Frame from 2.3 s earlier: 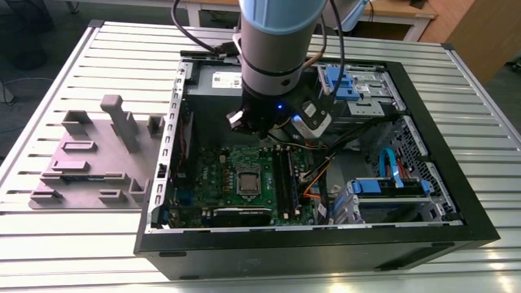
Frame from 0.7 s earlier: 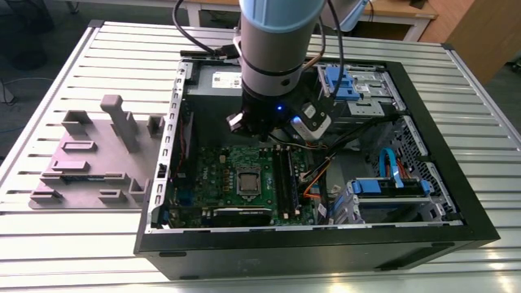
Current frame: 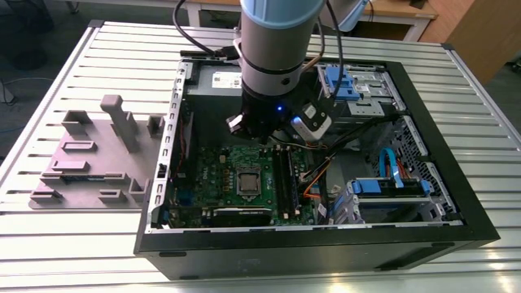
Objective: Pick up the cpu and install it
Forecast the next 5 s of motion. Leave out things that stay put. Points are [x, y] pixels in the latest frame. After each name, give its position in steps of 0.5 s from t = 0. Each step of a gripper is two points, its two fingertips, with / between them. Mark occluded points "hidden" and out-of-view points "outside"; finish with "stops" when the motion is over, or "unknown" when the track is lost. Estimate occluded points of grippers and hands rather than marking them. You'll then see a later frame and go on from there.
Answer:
gripper: [265, 144]/[264, 144] [264, 147]/[264, 147] [264, 151]/[264, 151] [264, 156]/[264, 156] [265, 160]/[264, 160] [265, 161]/[265, 161] [265, 161]/[265, 161] [264, 162]/[264, 162] stops

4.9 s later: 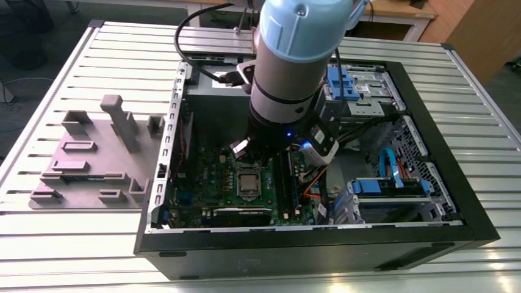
gripper: [265, 166]/[265, 166] [265, 167]/[264, 167] [264, 170]/[264, 171] [263, 172]/[263, 172] [263, 172]/[263, 172] [263, 172]/[263, 172] [263, 174]/[263, 174] [263, 176]/[263, 176] stops

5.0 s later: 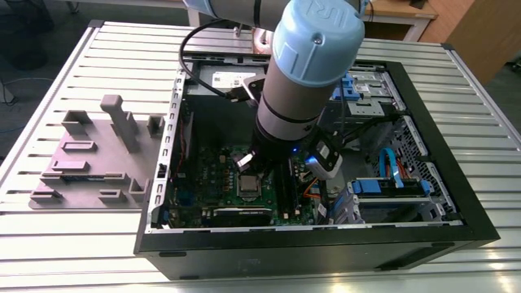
gripper: [267, 177]/[266, 177] [267, 177]/[266, 177] [267, 178]/[266, 178] [267, 180]/[266, 180] [267, 182]/[266, 182] [266, 183]/[266, 183] [266, 183]/[266, 184] [266, 185]/[266, 185] stops

